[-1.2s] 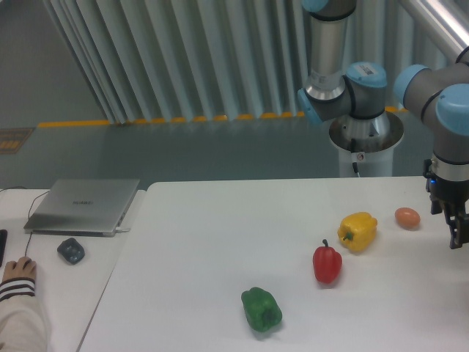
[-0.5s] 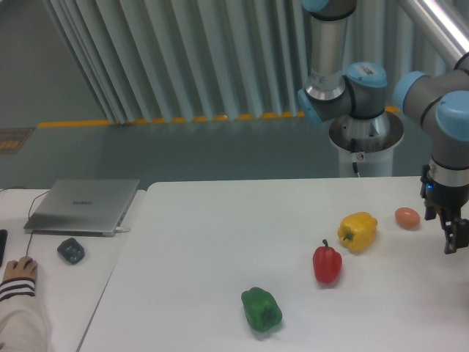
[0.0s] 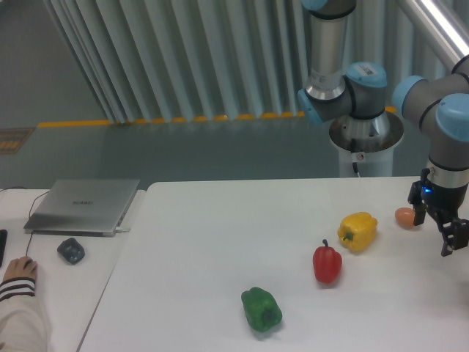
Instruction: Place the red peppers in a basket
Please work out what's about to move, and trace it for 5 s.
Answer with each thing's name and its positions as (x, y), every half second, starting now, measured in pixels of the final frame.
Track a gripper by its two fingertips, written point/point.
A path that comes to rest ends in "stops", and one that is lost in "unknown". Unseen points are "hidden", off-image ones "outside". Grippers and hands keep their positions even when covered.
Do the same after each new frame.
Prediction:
red bell pepper: (327, 264) (327, 264) (327, 264) (327, 264) (327, 264) (327, 264) (327, 264) (327, 264) (335, 259) (378, 252) (438, 259)
gripper: (445, 254)/(418, 226) (440, 254)/(413, 226) (420, 256)/(385, 233) (383, 270)/(341, 259) (359, 262)/(320, 253) (352, 266)/(314, 257) (347, 269)/(310, 259) (343, 271)/(316, 264) (342, 268)/(320, 262) (391, 256)/(369, 246) (453, 261)/(430, 248)

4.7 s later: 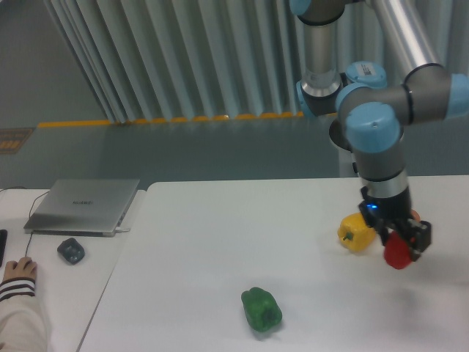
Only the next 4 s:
red bell pepper: (398, 250) (458, 263) hidden hidden hidden hidden hidden hidden hidden
gripper: (416, 256)/(394, 244) outside/(457, 259) outside outside outside outside outside outside outside/(452, 240)

